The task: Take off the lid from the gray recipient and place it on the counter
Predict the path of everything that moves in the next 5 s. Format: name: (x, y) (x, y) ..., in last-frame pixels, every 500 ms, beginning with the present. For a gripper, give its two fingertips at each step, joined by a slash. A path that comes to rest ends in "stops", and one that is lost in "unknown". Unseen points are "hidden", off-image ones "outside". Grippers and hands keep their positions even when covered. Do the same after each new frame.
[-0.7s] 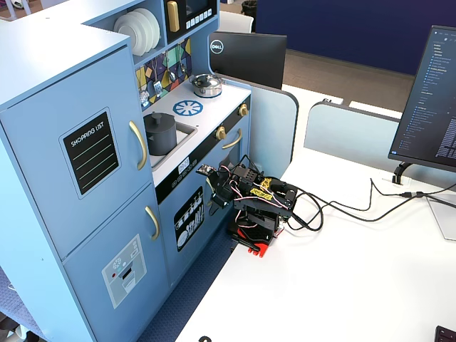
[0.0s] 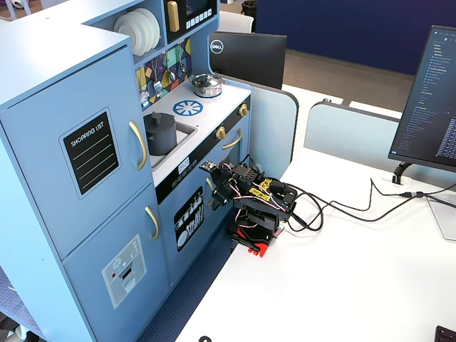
gray round lid: (159, 122) (159, 122) (159, 122) (159, 122) (159, 122) (159, 122) (160, 119) (169, 103) (192, 100) (199, 107) (200, 114)
black robot gripper: (212, 210)/(214, 209) (194, 179)/(199, 176) (175, 147)/(183, 142) (160, 122)/(169, 115) (157, 121)/(163, 114) (154, 120)/(158, 114) (152, 117)/(154, 111) (163, 101)/(165, 97) (187, 98)/(191, 95) (194, 105)/(199, 102) (195, 113)/(200, 109)

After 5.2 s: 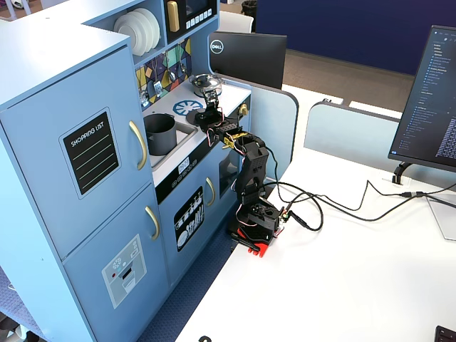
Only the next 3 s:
black robot gripper: (195, 115)/(202, 111) (190, 118)/(203, 111) (194, 125)/(207, 119) (202, 164)/(206, 162) (185, 188)/(187, 187) (207, 205)/(209, 204) (212, 210)/(214, 209)

